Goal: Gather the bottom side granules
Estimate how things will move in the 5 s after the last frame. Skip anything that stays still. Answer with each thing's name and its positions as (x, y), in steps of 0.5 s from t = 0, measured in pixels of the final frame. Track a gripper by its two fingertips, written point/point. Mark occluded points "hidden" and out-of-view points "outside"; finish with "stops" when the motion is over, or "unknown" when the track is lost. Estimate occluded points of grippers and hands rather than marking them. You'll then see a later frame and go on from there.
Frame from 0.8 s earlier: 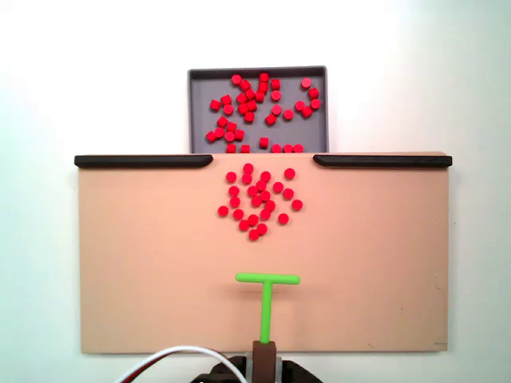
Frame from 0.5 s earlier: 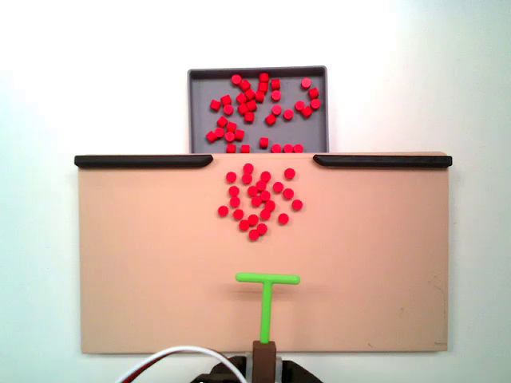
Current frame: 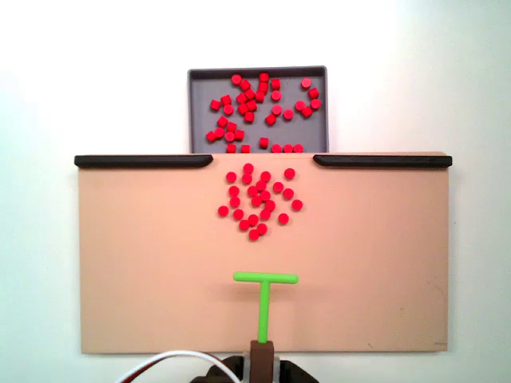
green T-shaped pusher with brown handle: (263, 326) (262, 326) (264, 325) (252, 326) (250, 338) (251, 329) (254, 309) (256, 292) (256, 274) (258, 269) (253, 293)
red granule: (254, 235) (254, 235) (254, 235) (254, 235) (254, 235) (254, 235) (254, 235) (253, 233) (253, 221) (253, 212) (254, 211)
red granule: (262, 229) (262, 229) (262, 229) (262, 229) (262, 229) (262, 229) (262, 229) (262, 228) (262, 219) (263, 212) (263, 211)
red granule: (244, 225) (244, 225) (244, 225) (244, 225) (244, 225) (244, 225) (244, 225) (244, 225) (243, 217) (243, 211) (244, 210)
red granule: (253, 219) (253, 219) (253, 219) (253, 219) (253, 219) (253, 219) (253, 219) (253, 219) (253, 210) (252, 202) (252, 201)
red granule: (265, 215) (265, 215) (265, 215) (265, 215) (265, 215) (265, 215) (265, 215) (265, 215) (265, 208) (266, 203) (266, 202)
black robot gripper: (246, 357)/(278, 359) (244, 356)/(276, 359) (244, 356)/(277, 361) (231, 356)/(263, 361) (233, 368)/(265, 370) (236, 357)/(265, 358) (240, 336)/(268, 337) (242, 317)/(270, 319) (243, 299)/(270, 301) (243, 294)/(271, 297) (236, 320)/(266, 324)

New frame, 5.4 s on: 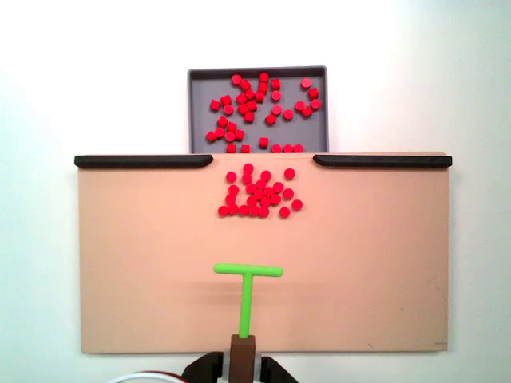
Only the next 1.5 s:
green T-shaped pusher with brown handle: (245, 322) (249, 321) (254, 320) (257, 320)
black robot gripper: (226, 353)/(259, 357) (230, 352)/(263, 357) (234, 352)/(267, 357) (237, 351)/(270, 357)

